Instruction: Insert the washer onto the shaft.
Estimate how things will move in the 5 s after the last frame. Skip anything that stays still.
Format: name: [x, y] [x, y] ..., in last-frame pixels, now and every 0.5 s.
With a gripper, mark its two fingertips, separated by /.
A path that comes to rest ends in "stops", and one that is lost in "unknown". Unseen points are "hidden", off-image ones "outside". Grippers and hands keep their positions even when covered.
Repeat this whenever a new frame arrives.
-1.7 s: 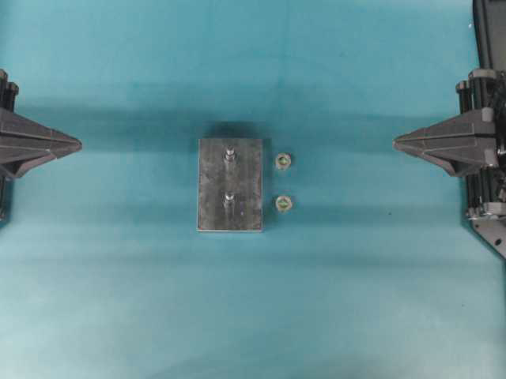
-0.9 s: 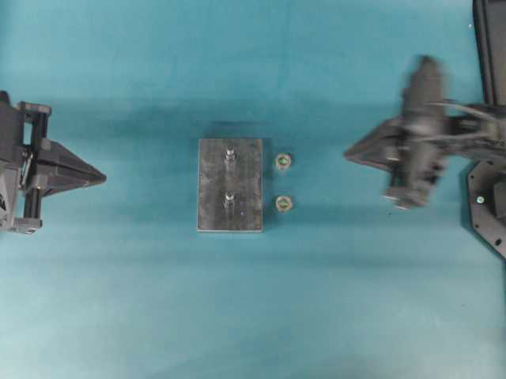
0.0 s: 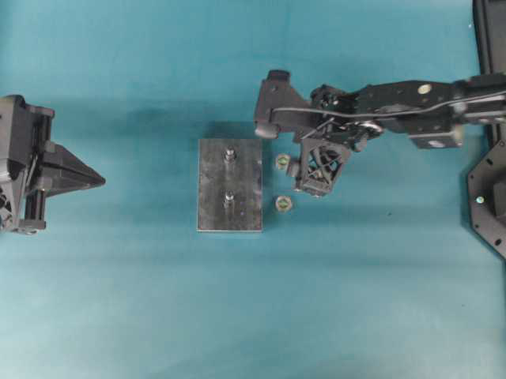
metal washer: [283, 161] [283, 161] [283, 161] [283, 161] [265, 153] [240, 150] [231, 153] stops
robot's right gripper: [289, 173]/[297, 134] [277, 173]/[285, 136] [279, 173]/[286, 140] [284, 166]/[287, 151] [265, 152]/[268, 136] [231, 146]/[234, 129] [229, 153]/[231, 136] [228, 156]/[230, 139] [227, 173]/[231, 139] [229, 164]/[234, 131] [268, 182]/[272, 149]

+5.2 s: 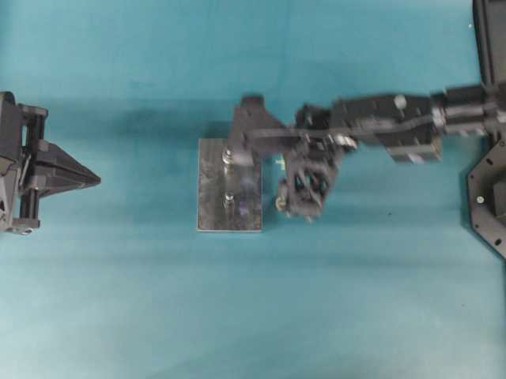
metal washer: [284, 204] [284, 204] [284, 204] [271, 201] [258, 199] [245, 197] [231, 196] stops
robot's right gripper: [285, 193]/[290, 160] [281, 220]/[284, 187] [282, 218]/[285, 192] [287, 212]/[288, 197] [250, 199]/[252, 181] [228, 197]/[229, 179] [230, 200]/[232, 183] [231, 203]/[232, 183] [230, 225]/[232, 189] [224, 204]/[229, 170] [231, 209]/[234, 172]

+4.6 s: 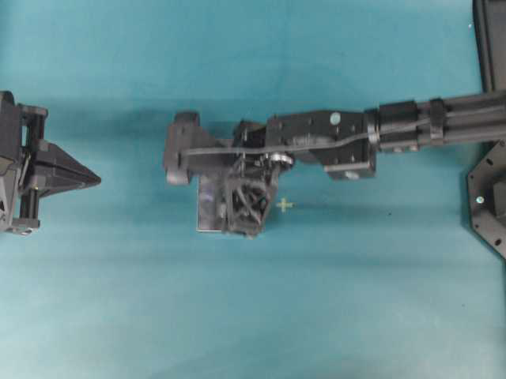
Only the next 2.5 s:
robot's right gripper: [226, 212]/[230, 178] [243, 206]/[246, 168] [282, 196]/[285, 157] [306, 199]/[308, 161] [311, 206]/[312, 168] [311, 206]/[313, 168]

